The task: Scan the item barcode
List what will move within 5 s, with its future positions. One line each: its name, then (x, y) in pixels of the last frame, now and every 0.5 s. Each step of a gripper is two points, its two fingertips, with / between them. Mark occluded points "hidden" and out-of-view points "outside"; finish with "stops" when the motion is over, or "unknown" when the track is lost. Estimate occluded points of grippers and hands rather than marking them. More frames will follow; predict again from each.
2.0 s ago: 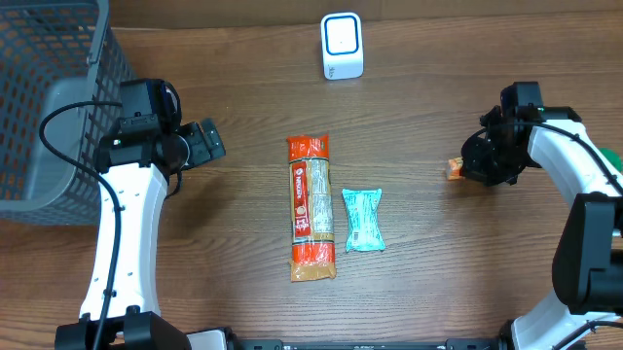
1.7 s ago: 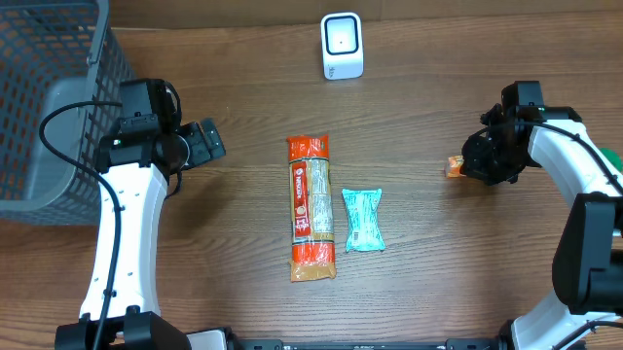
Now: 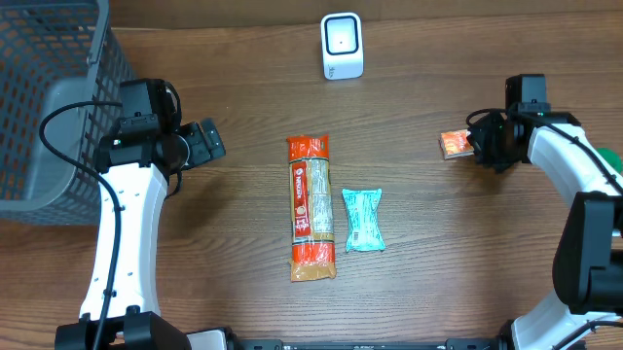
small orange tissue pack: (458, 143) (458, 143) (458, 143) (458, 143) (458, 143) (458, 143) (459, 146) (459, 149) (459, 151) (461, 116) (466, 32)
right gripper: (477, 158)/(468, 136) (468, 159)/(461, 133) (468, 159)/(461, 133) (466, 159)/(460, 132) (465, 159)/(459, 131) (465, 159)/(459, 131) (465, 161)/(458, 137) (465, 161)/(457, 141) (464, 162)/(455, 145) (464, 132)/(468, 112) (469, 54)/(472, 29)

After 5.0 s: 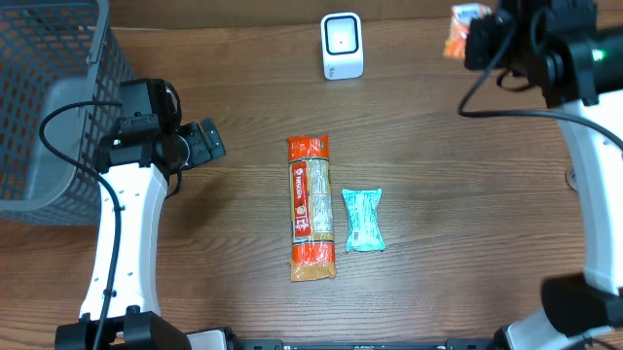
small orange tissue pack: (466, 32) (377, 9) hidden (341, 24) (339, 24) hidden (491, 142) (505, 176) (514, 180) stops
right gripper: (469, 54)/(472, 29) (375, 23)/(382, 8) (340, 16)/(351, 10) (336, 23)/(352, 20) (340, 22)/(357, 20) (378, 13)/(392, 7) (482, 135)/(501, 134) (497, 169)/(517, 170) (477, 157)/(517, 159) (400, 190)/(415, 183) (366, 206)/(369, 192)

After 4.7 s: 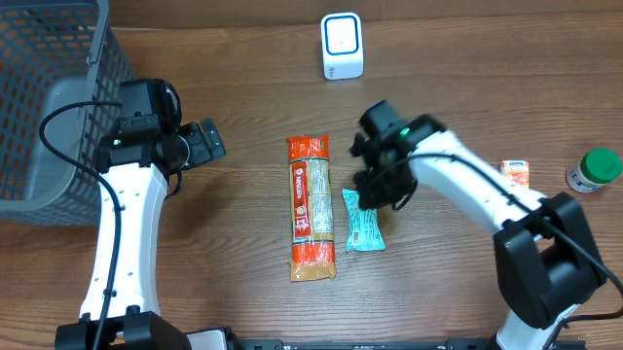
teal wipes packet: (363, 220) (373, 212) (383, 204) (392, 195) (401, 188) stops
right gripper: (364, 205)/(368, 193) (367, 206)/(371, 191) (375, 203)/(381, 187) (382, 198)/(392, 183) (389, 195)/(403, 179) (389, 197)/(403, 181) (389, 199)/(404, 184) (391, 203)/(405, 185) (400, 191)/(409, 179) (413, 194)/(420, 184) (413, 195)/(419, 186)

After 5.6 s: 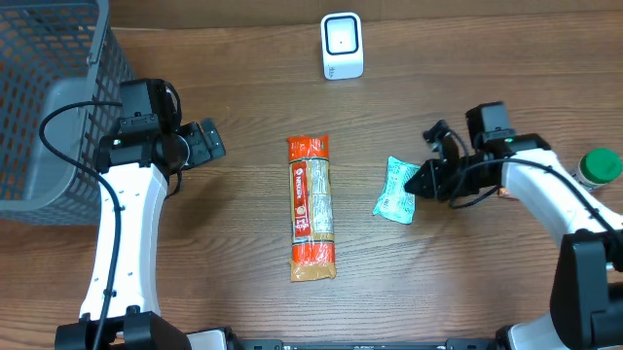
teal wipes packet: (399, 190) (398, 190) (398, 190) (398, 190) (397, 190) (398, 191) (398, 191) (397, 192) (399, 185) (414, 143) (408, 77)
right gripper: (405, 189)/(410, 181) (383, 206)/(393, 192) (385, 209)/(395, 193) (380, 213)/(389, 198) (375, 208)/(384, 195) (372, 179)/(384, 168) (382, 182)/(392, 171) (391, 184)/(399, 174) (402, 180)/(408, 170) (422, 144)/(424, 134) (417, 86)/(418, 71)

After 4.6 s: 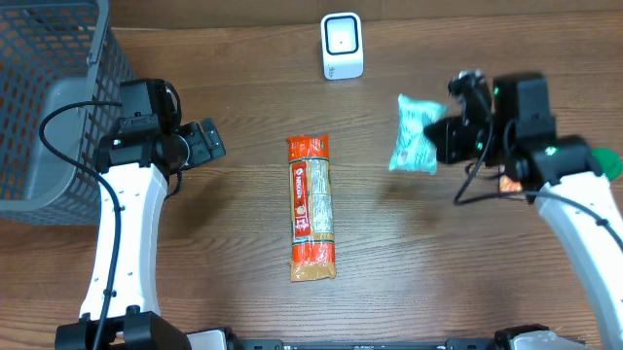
teal wipes packet: (417, 134) (405, 63) hidden (356, 8) (353, 15) (350, 17) (379, 30) (431, 115) (461, 167) (471, 185) (483, 185)
right gripper: (426, 137)/(427, 126) (414, 73)/(415, 58) (352, 21)/(360, 16) (348, 13)/(357, 13) (349, 19)/(358, 19) (346, 21)/(355, 20) (370, 34)/(381, 32) (420, 112)/(434, 109) (453, 156)/(466, 156) (452, 164)/(476, 170) (452, 175)/(477, 183)

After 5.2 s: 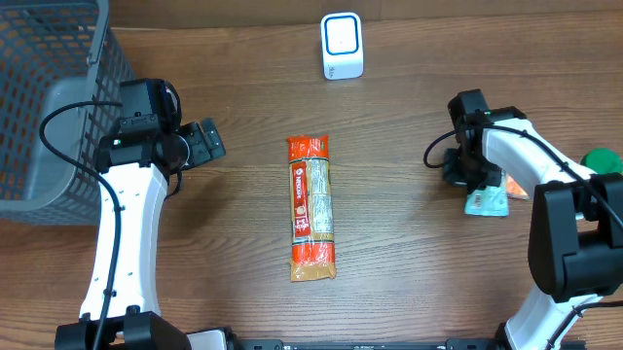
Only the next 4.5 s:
small orange tissue pack: (518, 180) hidden (534, 180) stops
teal wipes packet: (488, 185) (501, 186) stops
red coffee stick sachet: (301, 199) (301, 199) (301, 199) (301, 199) (301, 199) (301, 199) hidden hidden (436, 179) (436, 184)
right gripper: (452, 180)/(477, 189) (433, 172)/(456, 179) (325, 184)/(336, 169) (288, 207)/(313, 201) (290, 207)/(311, 201) (297, 204)/(308, 202) (304, 201)/(315, 199) (381, 190)/(391, 189) (429, 185)/(440, 185) (426, 187)/(445, 185)

